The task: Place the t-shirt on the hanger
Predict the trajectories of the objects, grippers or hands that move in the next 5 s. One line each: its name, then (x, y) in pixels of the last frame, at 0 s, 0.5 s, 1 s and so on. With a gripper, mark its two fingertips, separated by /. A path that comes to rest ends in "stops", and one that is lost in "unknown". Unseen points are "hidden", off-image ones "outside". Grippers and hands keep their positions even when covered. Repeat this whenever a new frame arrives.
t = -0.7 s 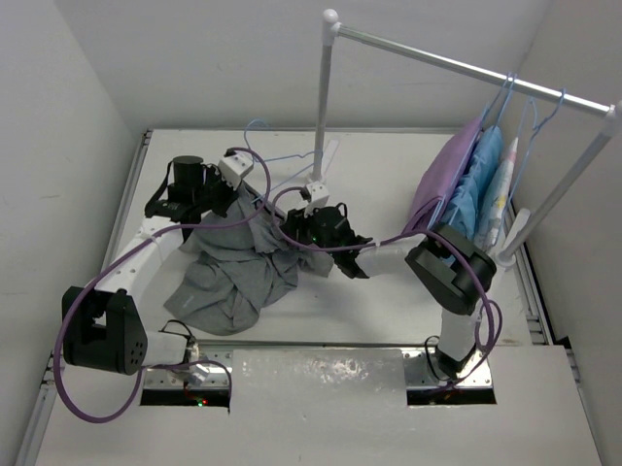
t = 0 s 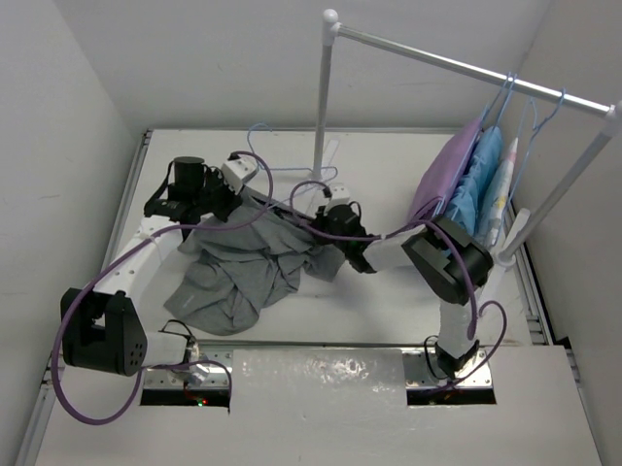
grey t-shirt: (245, 265) (250, 266) (255, 262) (256, 261) (255, 264) (254, 266) (258, 263) (263, 257) (264, 257) (266, 257) (273, 247)
light blue wire hanger: (275, 178) (275, 199) (277, 202) (280, 197) (286, 199) (289, 204) (303, 207) (319, 205) (310, 199) (301, 193) (305, 166)
robot's left gripper: (239, 199)/(240, 201) (235, 217)/(236, 219) (229, 208)/(230, 210) (240, 203)/(241, 205) (257, 206)/(258, 208) (265, 212)/(265, 214) (265, 205)/(265, 209) (234, 195)/(240, 225) (290, 183)/(294, 216) (293, 207)/(294, 209) (289, 173)/(291, 175)
robot's right gripper: (312, 226)/(313, 226) (338, 213)/(338, 213) (344, 196)/(345, 196) (328, 191)/(329, 190) (316, 210)/(336, 188) (299, 211)/(309, 195) (309, 214)/(310, 213) (325, 207)/(325, 206) (314, 212)/(314, 211) (317, 215)/(319, 209) (342, 218)/(370, 194)

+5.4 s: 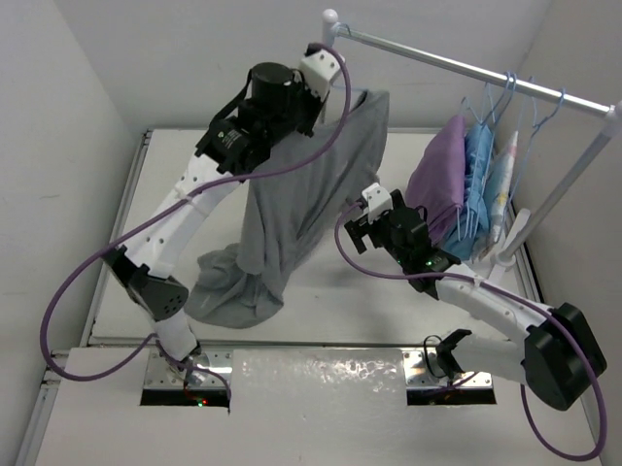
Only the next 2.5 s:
grey t-shirt: (294, 209) (311, 204) (326, 195) (323, 203) (323, 215) (323, 214)
light blue wire hanger: (335, 94) (358, 87) (370, 74) (368, 82) (367, 89) (366, 91)
robot's left gripper: (321, 102)/(323, 104) (345, 98)/(347, 100) (357, 91)/(360, 93) (342, 91)/(368, 111) (226, 126)/(260, 142) (189, 226)/(218, 235)
robot's right gripper: (352, 227)/(382, 206) (357, 228)/(388, 207) (359, 234)/(390, 212) (359, 240)/(389, 220) (361, 251)/(391, 235) (376, 265)/(407, 252)

